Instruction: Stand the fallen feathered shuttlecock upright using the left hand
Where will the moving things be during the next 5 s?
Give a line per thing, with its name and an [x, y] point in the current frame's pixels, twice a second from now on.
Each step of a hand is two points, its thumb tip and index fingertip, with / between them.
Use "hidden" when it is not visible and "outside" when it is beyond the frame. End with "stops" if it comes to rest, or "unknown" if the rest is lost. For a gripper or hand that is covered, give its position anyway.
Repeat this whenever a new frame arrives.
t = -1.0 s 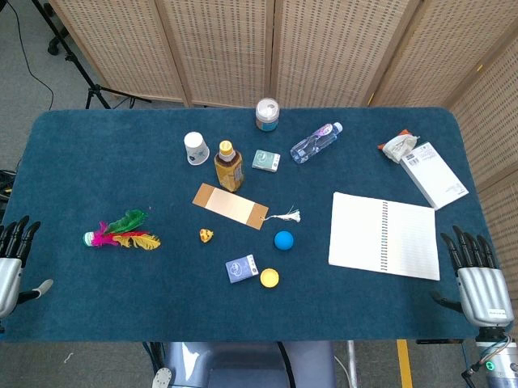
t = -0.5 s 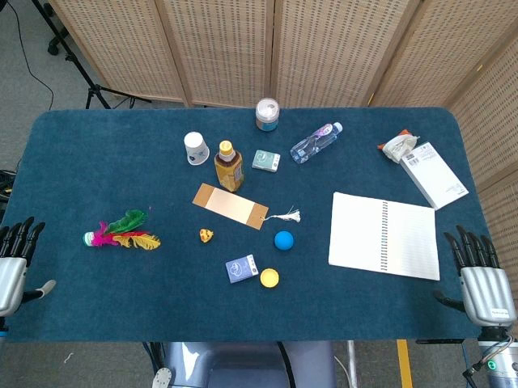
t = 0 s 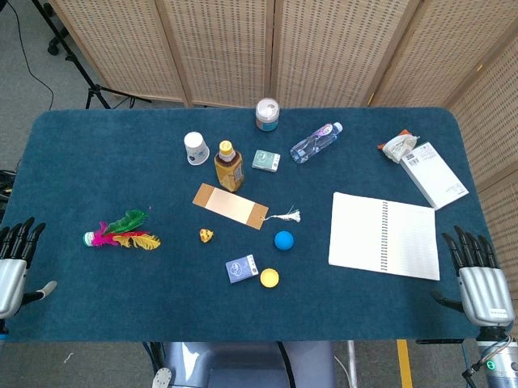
colorful feathered shuttlecock: [123, 233] [123, 233] [123, 233] [123, 233] [123, 233] [123, 233] [123, 233] [123, 233] [122, 231] [128, 227] [149, 217]
left robot hand: [55, 283]/[44, 225] [66, 265]/[62, 212] [101, 251]/[105, 215] [125, 243]/[131, 219] [135, 244]/[139, 223] [140, 241]/[144, 222] [142, 240]/[145, 226] [140, 238]/[142, 230] [137, 234]/[139, 230] [136, 228]/[138, 224] [135, 209]/[136, 205]
right robot hand: [431, 293]/[444, 234] [431, 292]/[444, 234] [432, 293]/[446, 234] [433, 293]/[447, 234] [435, 293]/[450, 234] stops

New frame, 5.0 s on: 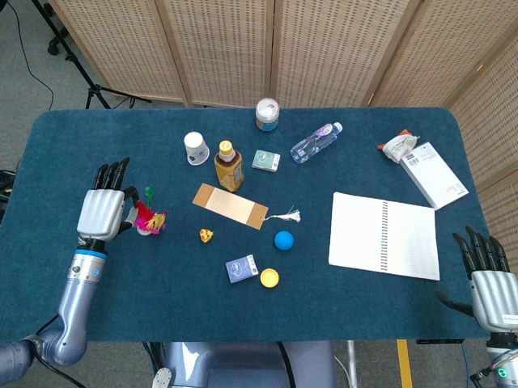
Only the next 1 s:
left robot hand: [135, 209]/[136, 205] [129, 217]/[130, 213] [126, 221]/[127, 206]

